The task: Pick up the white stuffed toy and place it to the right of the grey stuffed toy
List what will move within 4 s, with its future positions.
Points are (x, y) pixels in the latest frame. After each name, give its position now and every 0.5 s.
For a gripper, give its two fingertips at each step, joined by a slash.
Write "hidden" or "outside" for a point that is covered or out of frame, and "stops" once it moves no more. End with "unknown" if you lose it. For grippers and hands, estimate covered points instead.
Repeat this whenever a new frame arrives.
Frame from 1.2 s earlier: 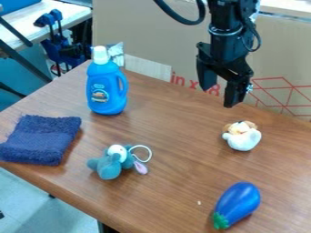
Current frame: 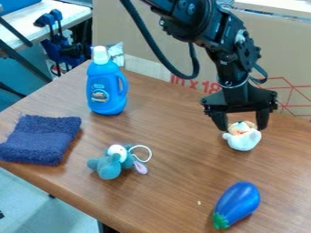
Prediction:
white stuffed toy: (242, 136) (247, 135) (252, 135) (251, 145) (219, 128) (194, 119) (176, 119) (166, 129) (162, 139)
black robot gripper: (225, 130)/(261, 129) (230, 134)/(262, 132) (235, 139)/(262, 135) (236, 144)/(262, 147) (208, 121)/(233, 131) (186, 111)/(207, 125) (171, 112)/(188, 127) (161, 121)/(176, 137) (153, 131)/(176, 149)

